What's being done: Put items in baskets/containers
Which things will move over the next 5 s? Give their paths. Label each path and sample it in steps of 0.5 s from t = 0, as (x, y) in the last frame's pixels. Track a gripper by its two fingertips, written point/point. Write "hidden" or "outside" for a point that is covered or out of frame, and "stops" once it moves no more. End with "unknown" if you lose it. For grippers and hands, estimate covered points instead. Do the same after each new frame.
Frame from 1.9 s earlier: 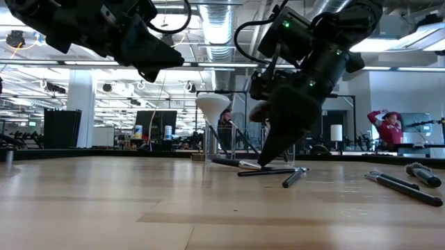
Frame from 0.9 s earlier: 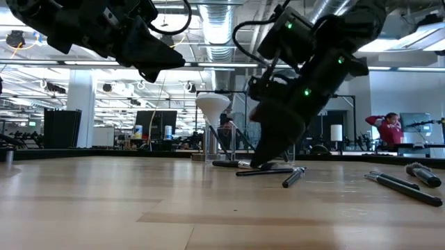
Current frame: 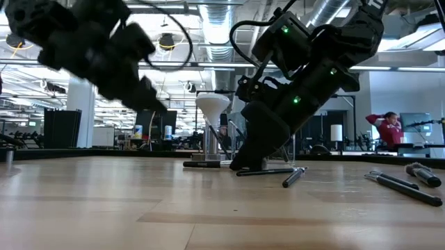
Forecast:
thick black makeup brush with silver ferrule: (214, 165) (202, 154) (202, 150) (202, 146) (199, 85) (195, 23) (196, 13) stops
robot's left gripper: (166, 112)/(163, 110) (178, 150)/(173, 149) (179, 151)/(174, 150) (182, 143)/(180, 143) (186, 125)/(185, 125) (187, 28)/(187, 26) (187, 28)/(187, 26) (187, 25)/(186, 22) (186, 19)/(185, 17) (187, 24)/(186, 22) (187, 25)/(186, 23)
robot's right gripper: (233, 175)/(234, 175) (214, 158)/(215, 158) (210, 150)/(210, 150) (209, 150)/(210, 150) (217, 83)/(219, 85) outside (213, 25)/(218, 33) outside/(211, 3) (210, 8)/(213, 17) outside/(210, 3) outside

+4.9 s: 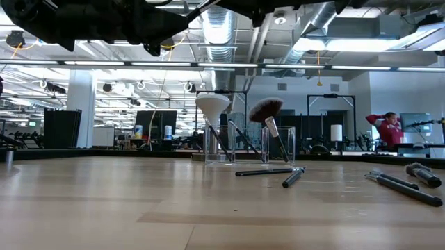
thick black makeup brush with silver ferrule: (196, 12) (195, 27) (242, 85) (253, 131) (253, 132) (254, 134) stops
thin black fine-tipped makeup brush: (269, 172) (269, 172) (269, 172) (269, 172) (269, 172) (269, 172) (269, 172) (269, 172) (261, 172) (248, 172) (226, 173)
robot's left gripper: (187, 24)/(186, 22) (189, 32)/(188, 28) (189, 42)/(189, 39) (189, 42)/(189, 39) (189, 43)/(189, 39) (189, 42)/(188, 37) (201, 71)/(200, 66) (238, 127)/(241, 125) (254, 166)/(258, 168) (241, 175)/(243, 177) (209, 127)/(209, 127)
robot's right gripper: outside (212, 9)/(212, 9) (247, 68)/(248, 68) (245, 110)/(246, 110) (242, 113)/(245, 113) (230, 80)/(233, 81) (228, 61)/(230, 62) stops

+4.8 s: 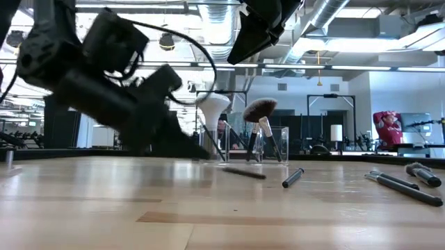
thin black fine-tipped makeup brush: (241, 172) (204, 174) (167, 175) (130, 176) (143, 176) (151, 173) (156, 162) (161, 153) (161, 159) (161, 160) (171, 114)
robot's left gripper: (208, 155)/(209, 156) (186, 159)/(178, 160) (166, 176)/(147, 181) (141, 138)/(116, 138) (136, 192)/(121, 195) (141, 179)/(140, 179) (153, 170)/(152, 170) (161, 149)/(160, 149) (156, 158)/(155, 158) (155, 160)/(154, 160) (166, 149)/(161, 150)
robot's right gripper: (230, 62)/(232, 63) (230, 62)/(232, 63) (230, 62)/(232, 63) (230, 62)/(231, 63) (222, 62)/(223, 64) (187, 144)/(192, 144) (170, 161)/(180, 161) (169, 173)/(175, 172) (168, 173)/(174, 172) (167, 172)/(171, 172) (167, 171)/(167, 171)

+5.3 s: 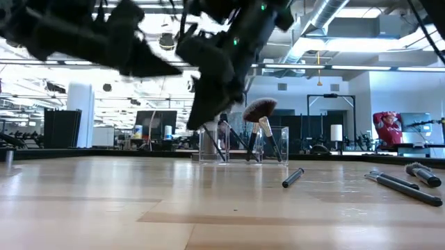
thin black fine-tipped makeup brush: (186, 69) (200, 23) (199, 28) (199, 29) (201, 23) (202, 21) (202, 20) (202, 20) (203, 19) (204, 22) (204, 43)
robot's left gripper: (182, 73)/(183, 72) (169, 8)/(169, 2) (190, 30)/(189, 24) (190, 26)/(188, 21) (189, 23)/(188, 17) (186, 6)/outside outside (193, 9)/(193, 7) (193, 6)/(193, 6) (193, 4)/(193, 4) (197, 37)/(197, 36)
robot's right gripper: (191, 129)/(191, 129) (222, 39)/(222, 39) (203, 39)/(203, 39) (198, 37)/(198, 38) (200, 28)/(200, 29) (200, 29)/(200, 29) (200, 28)/(200, 29) (200, 28)/(200, 28) (200, 27)/(200, 29) (200, 30)/(201, 35) (238, 83)/(241, 88)

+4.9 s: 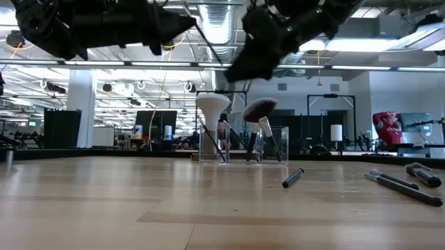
thin black fine-tipped makeup brush: (203, 35) (206, 71) (208, 106) (210, 135) stops
slim black makeup brush: (293, 178) (293, 178) (293, 178) (293, 178) (293, 178) (293, 178) (261, 175) (223, 170) (194, 158) (191, 153) (191, 133)
robot's left gripper: (196, 23)/(196, 23) (204, 87)/(204, 87) (208, 105)/(209, 104) (207, 77)/(209, 75) (199, 54)/(200, 52) (199, 56)/(200, 54) (199, 57)/(199, 55) (198, 82)/(195, 78) (181, 166)/(174, 159) (180, 163)/(177, 160) (183, 159)/(183, 159)
robot's right gripper: (224, 74)/(226, 79) (245, 79)/(249, 86) (243, 77)/(247, 84) (242, 73)/(245, 80) (275, 90)/(269, 96) (290, 150)/(282, 151) (267, 184)/(261, 182) (220, 177)/(219, 177) (191, 154)/(191, 154) (189, 151)/(189, 151) (188, 136)/(189, 135)

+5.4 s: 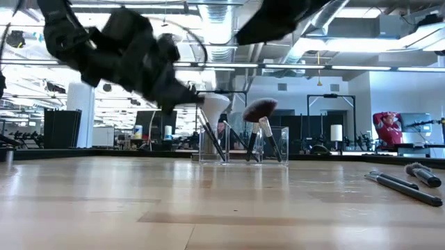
slim black makeup brush: (190, 99) (203, 44) (207, 41) (207, 39) (207, 38) (208, 46) (235, 67) (258, 88) (267, 104) (275, 121) (279, 128)
robot's left gripper: (202, 102)/(202, 101) (198, 44)/(198, 43) (200, 56)/(199, 55) (201, 52)/(200, 51) (200, 53)/(200, 52) (202, 56)/(201, 55) (204, 64)/(203, 60) (204, 65)/(203, 61) (204, 65)/(203, 61) (204, 65)/(203, 61) (202, 70)/(201, 66)
robot's right gripper: (235, 41)/(236, 44) (230, 57)/(233, 61) (219, 19)/(220, 27) (221, 29)/(221, 31) (220, 23)/(220, 25) (221, 31)/(221, 31) (244, 62)/(244, 63) (279, 92)/(280, 92) (282, 102)/(284, 102) (278, 115)/(282, 115) (331, 109)/(328, 111)

